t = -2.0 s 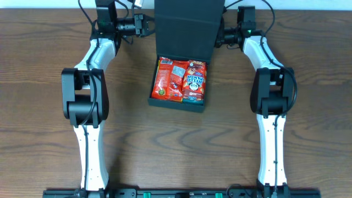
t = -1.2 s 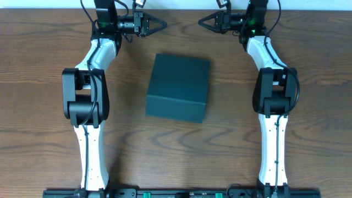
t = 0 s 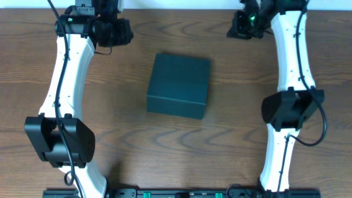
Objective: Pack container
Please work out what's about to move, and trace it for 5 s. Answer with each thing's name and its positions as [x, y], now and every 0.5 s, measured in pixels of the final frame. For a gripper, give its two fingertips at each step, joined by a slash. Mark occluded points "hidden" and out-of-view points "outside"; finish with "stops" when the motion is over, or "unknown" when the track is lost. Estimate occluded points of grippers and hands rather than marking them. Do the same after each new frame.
robot's left gripper: [131, 37]/[131, 37] [139, 67]/[140, 67] [139, 74]/[140, 74] [160, 72]/[161, 72] [166, 75]/[166, 75] [166, 77]/[166, 77] [169, 83]/[169, 83] [168, 85]/[168, 86] stops
robot's right gripper: [227, 36]/[227, 36] [226, 53]/[226, 53] [247, 68]/[247, 68] [222, 93]/[222, 93] [209, 87]/[209, 87] [203, 81]/[203, 81] [202, 81]/[202, 81] [206, 88]/[206, 88] [209, 101]/[209, 101] [192, 115]/[192, 115] [180, 113]/[180, 113]

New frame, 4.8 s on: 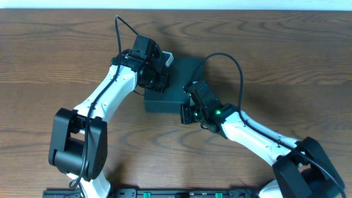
robot's left gripper: [168, 86]/[168, 86] [168, 86]/[168, 86] [168, 86]/[168, 86] [165, 77]/[165, 77] [140, 61]/[167, 69] [139, 61]/[166, 69] [125, 59]/[154, 67] [63, 75]/[98, 72] [76, 117]/[104, 110] [82, 124]/[108, 117] [80, 124]/[106, 116]
robot's right gripper: [183, 111]/[183, 111] [179, 111]/[179, 111] [181, 114]/[181, 114] [220, 81]/[221, 81] [211, 89]/[239, 87] [212, 92]/[239, 90] stops

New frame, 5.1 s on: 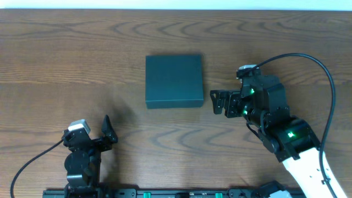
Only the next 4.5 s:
robot's right gripper: [212, 92]/[239, 91] [212, 92]/[239, 91] [218, 95]/[247, 93] [247, 113]/[278, 114] [246, 123]/[275, 126] [244, 125]/[272, 127] stops

